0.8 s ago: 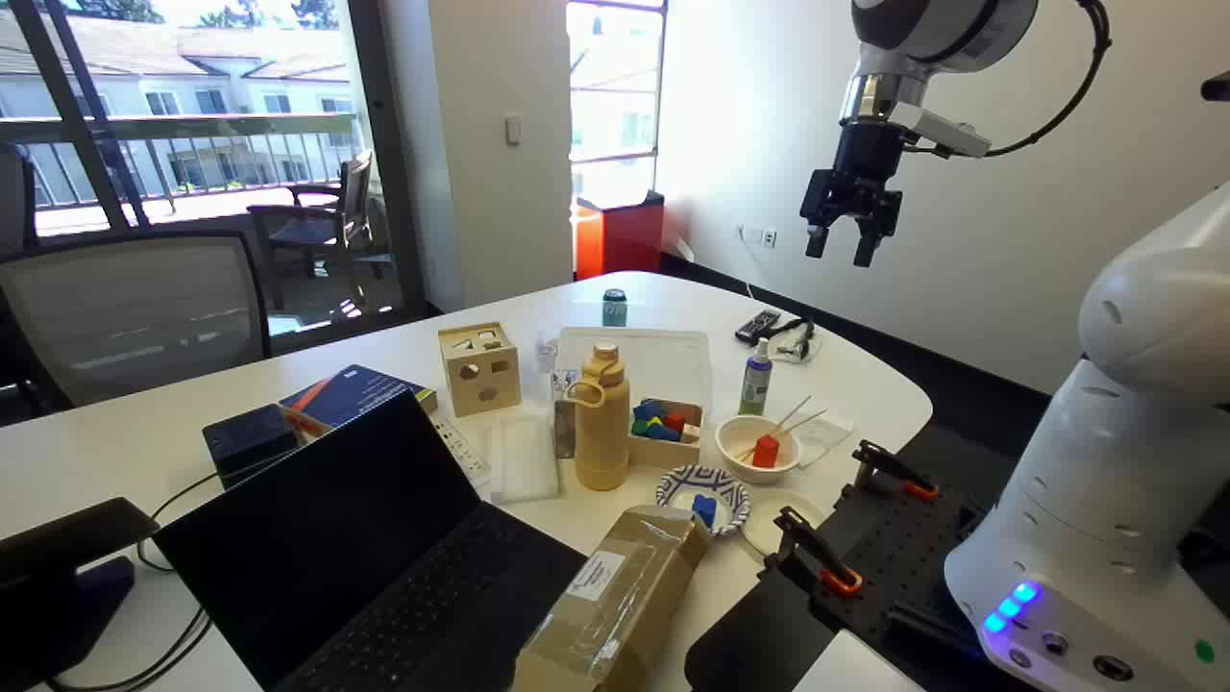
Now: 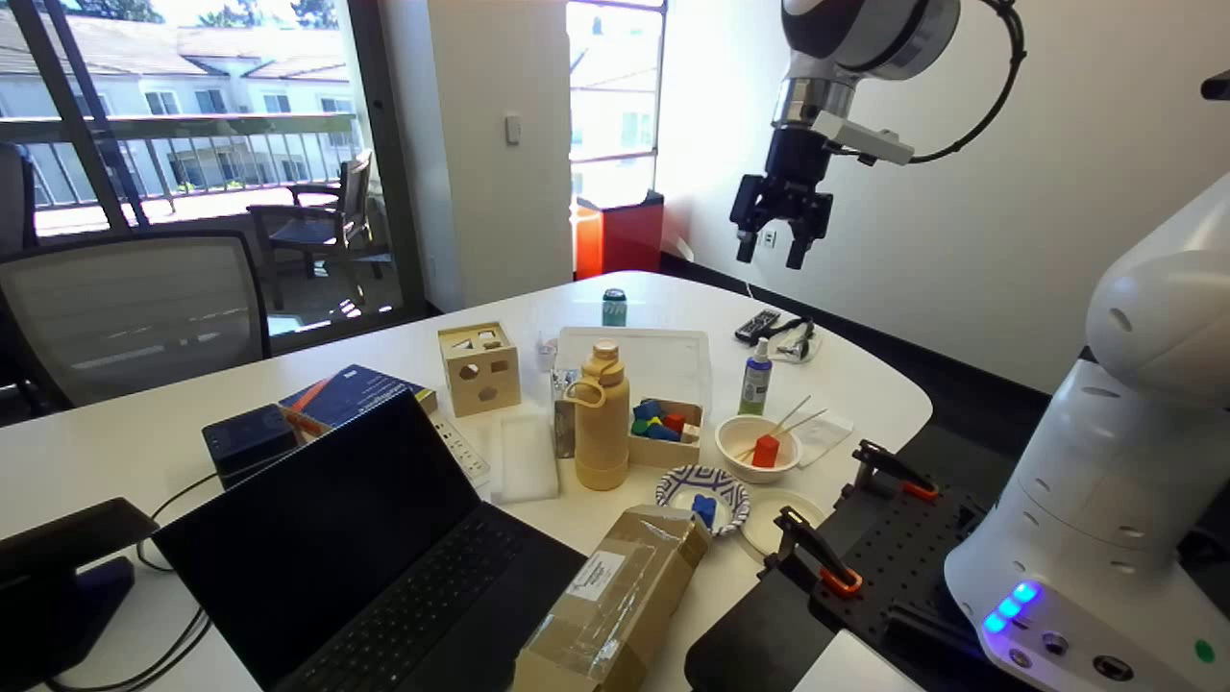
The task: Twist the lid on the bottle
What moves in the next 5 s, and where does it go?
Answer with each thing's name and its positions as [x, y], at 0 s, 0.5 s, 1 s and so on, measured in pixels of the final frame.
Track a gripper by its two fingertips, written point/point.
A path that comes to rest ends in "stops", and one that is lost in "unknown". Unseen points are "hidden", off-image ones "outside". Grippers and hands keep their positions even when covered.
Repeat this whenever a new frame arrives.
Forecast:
gripper: [788, 269]/[743, 263] [691, 275]/[639, 284] [671, 314]/[620, 326] [642, 333]/[591, 335] [643, 336]/[592, 338] [637, 345]/[586, 348] stops

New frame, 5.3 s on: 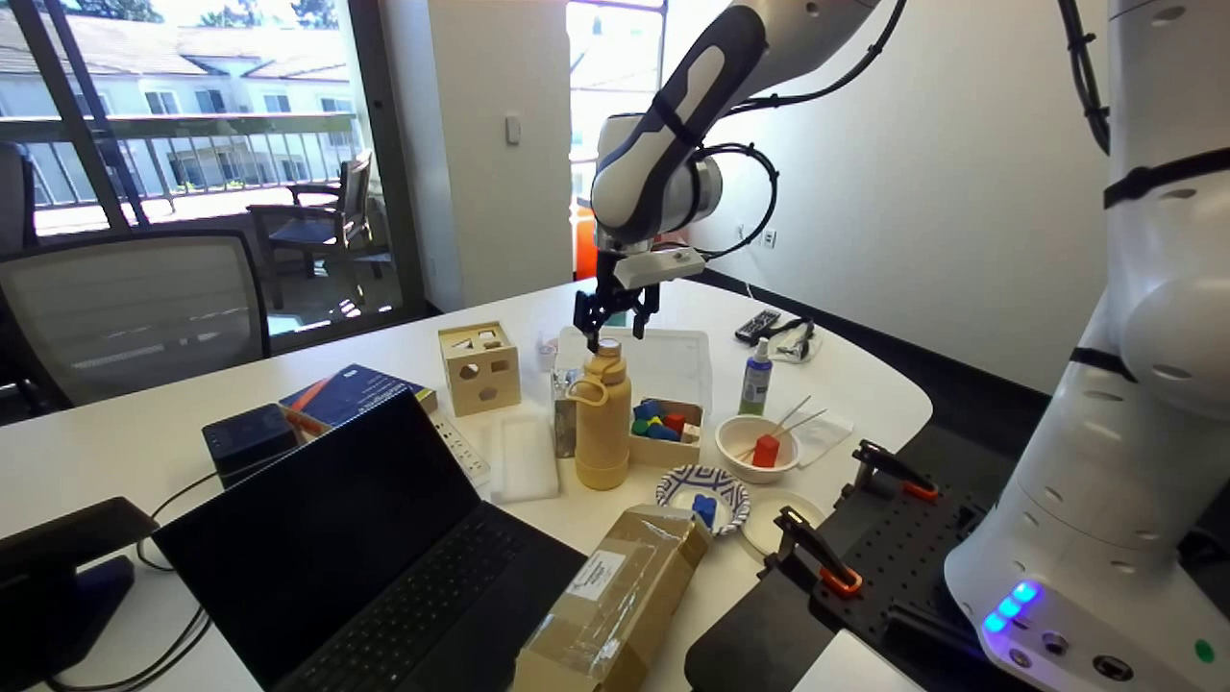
gripper: [635, 336]/[594, 349] [616, 343]/[597, 350] [614, 344]/[597, 352] [603, 343]/[588, 351] [597, 342]/[584, 350] [601, 344]/[592, 354] [596, 345]/[592, 356] [595, 349]/[596, 359] [593, 351]/[597, 361] [597, 349]/[605, 367] [602, 344]/[608, 364]

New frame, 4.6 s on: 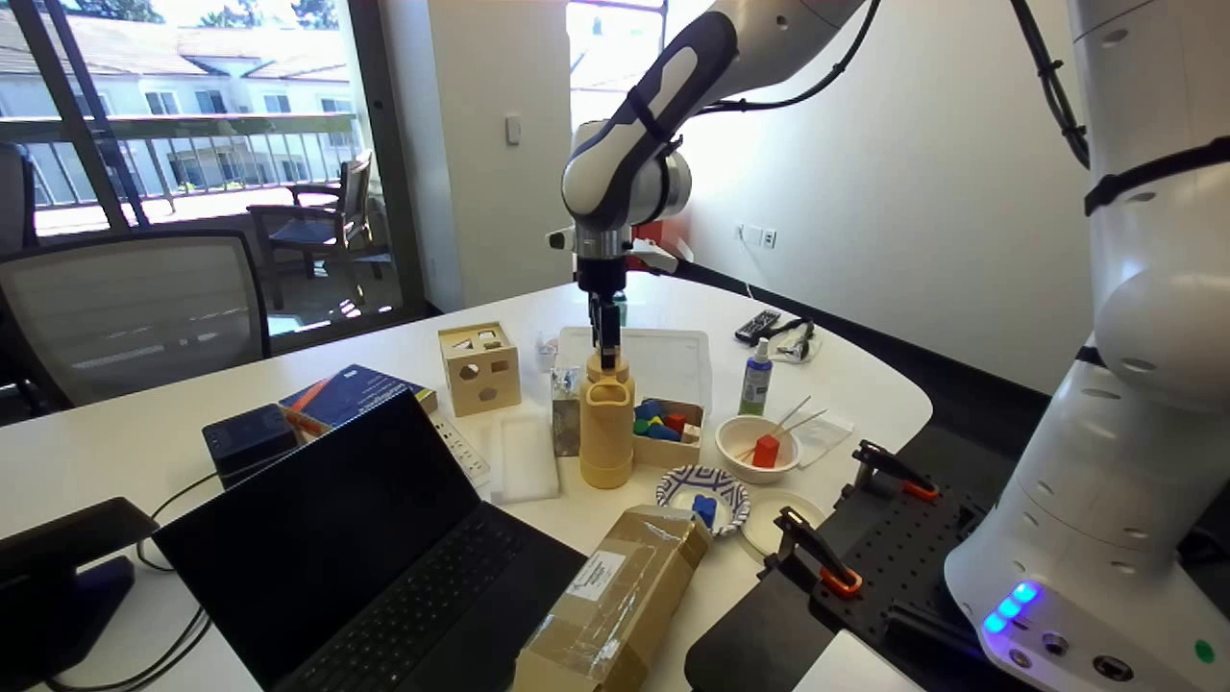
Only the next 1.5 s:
gripper: [598, 347]/[607, 367] [604, 341]/[606, 361] [619, 312]/[609, 331] [643, 289]/[611, 307]

